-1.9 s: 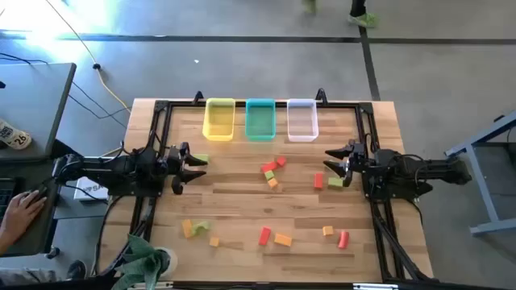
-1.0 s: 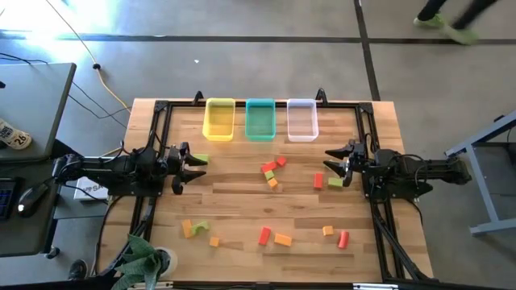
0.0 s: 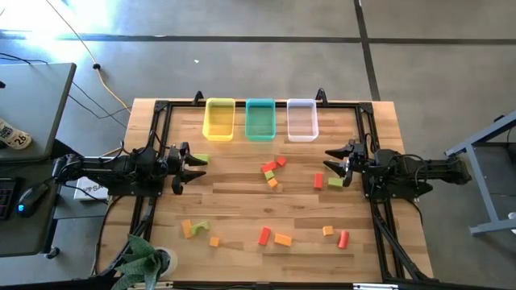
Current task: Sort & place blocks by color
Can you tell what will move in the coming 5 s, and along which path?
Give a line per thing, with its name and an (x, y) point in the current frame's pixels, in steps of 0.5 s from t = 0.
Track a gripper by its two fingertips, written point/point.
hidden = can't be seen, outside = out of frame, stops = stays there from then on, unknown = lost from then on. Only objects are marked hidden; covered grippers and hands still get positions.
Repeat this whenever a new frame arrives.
robot's right gripper: (323, 161)/(325, 152) (323, 161)/(325, 152) (323, 161)/(325, 152) (323, 161)/(325, 152) (325, 155)/(326, 148) (340, 139)/(339, 132) (329, 145)/(333, 143) (314, 163)/(323, 166) (313, 173)/(323, 176) (314, 179)/(325, 180) (314, 181)/(325, 183)

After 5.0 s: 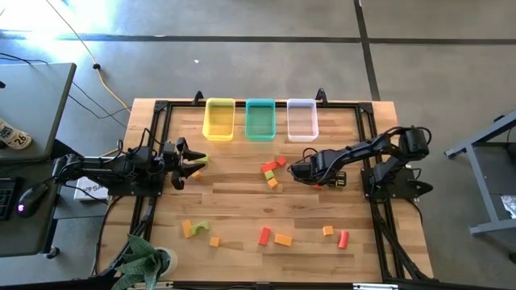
red rectangular block: (318, 180) (314, 176) (310, 172) hidden hidden hidden hidden (299, 129) stops
robot's left gripper: (207, 157)/(206, 164) (206, 155)/(206, 161) (206, 154)/(206, 160) (204, 148)/(205, 155) (205, 145)/(207, 152) (204, 144)/(207, 151) (203, 152)/(206, 159) (206, 157)/(207, 164) (207, 156)/(207, 163) (201, 153)/(201, 160) (199, 155)/(198, 162)
robot's right gripper: (314, 181)/(325, 183) (315, 181)/(320, 181) (304, 171)/(308, 171) (290, 137)/(295, 137) (300, 114)/(304, 113) (302, 122)/(307, 122) (300, 125)/(304, 124) (299, 125)/(306, 124) stops

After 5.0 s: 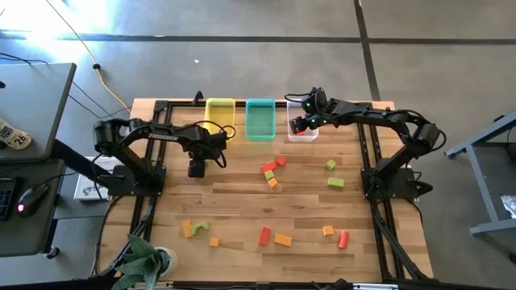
green rectangular block: (201, 160) hidden hidden hidden hidden hidden hidden hidden (219, 122) stops
robot's left gripper: (199, 155)/(198, 162) (202, 157)/(202, 161) (213, 151)/(213, 155) (224, 128)/(225, 132) (218, 113)/(219, 119) (221, 111)/(223, 119) (226, 122)/(228, 130) (219, 137)/(222, 145) (217, 142)/(221, 149) stops
robot's right gripper: (295, 125)/(303, 123) (293, 129)/(300, 127) (288, 132)/(294, 130) (278, 143)/(283, 141) (273, 159)/(280, 157) (273, 168)/(279, 166) (273, 172)/(279, 169) (269, 176)/(275, 170) (269, 180)/(276, 173) (270, 187)/(278, 179) (269, 188)/(276, 181)

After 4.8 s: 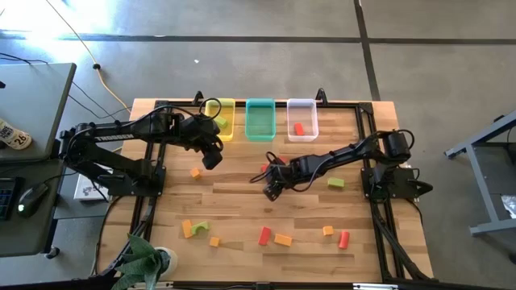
robot's left gripper: (217, 142)/(221, 149) (217, 142)/(221, 149) (217, 142)/(221, 150) (221, 134)/(223, 142) (221, 137)/(223, 145) (221, 137)/(223, 145) (222, 139)/(224, 148) (222, 140)/(224, 148) (219, 143)/(223, 153) (215, 164)/(218, 175) (202, 193)/(204, 204)
robot's right gripper: (270, 188)/(278, 181) (271, 187)/(275, 184) (270, 196)/(274, 194) (263, 188)/(268, 186) (252, 160)/(257, 158) (259, 124)/(264, 121) (258, 126)/(263, 124) (257, 126)/(265, 123) (257, 122)/(266, 118) (260, 124)/(268, 120) (259, 128)/(267, 123)

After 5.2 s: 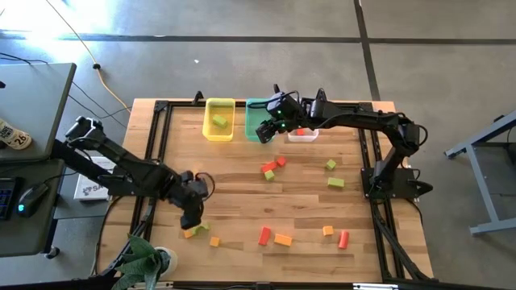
robot's left gripper: (200, 201)/(202, 212) (199, 218)/(201, 229) (199, 218)/(202, 229) (203, 224)/(203, 225) (216, 205)/(216, 205) (226, 157)/(226, 157) (223, 125)/(224, 126) (221, 117)/(221, 117) (220, 116)/(221, 117) (220, 115)/(223, 119) (227, 118)/(230, 122)
robot's right gripper: (259, 128)/(267, 123) (260, 129)/(267, 124) (260, 131)/(268, 125) (261, 133)/(268, 127) (262, 136)/(268, 130) (269, 131)/(276, 124) (280, 131)/(288, 126) (286, 145)/(295, 140) (300, 167)/(310, 162) (316, 184)/(327, 178) (328, 211)/(338, 204)

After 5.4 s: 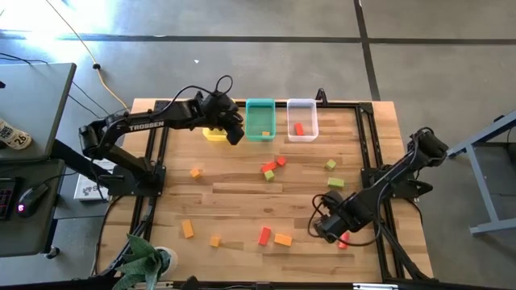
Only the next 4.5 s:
orange cube: hidden hidden hidden hidden hidden hidden hidden (271, 111) (266, 111) (265, 121)
robot's right gripper: (327, 223)/(338, 218) (326, 232)/(337, 227) (323, 232)/(334, 228) (325, 234)/(330, 232) (311, 226)/(316, 225) (286, 194)/(291, 193) (272, 151)/(276, 150) (269, 110)/(273, 108) (261, 114)/(264, 111) (261, 126)/(265, 124)

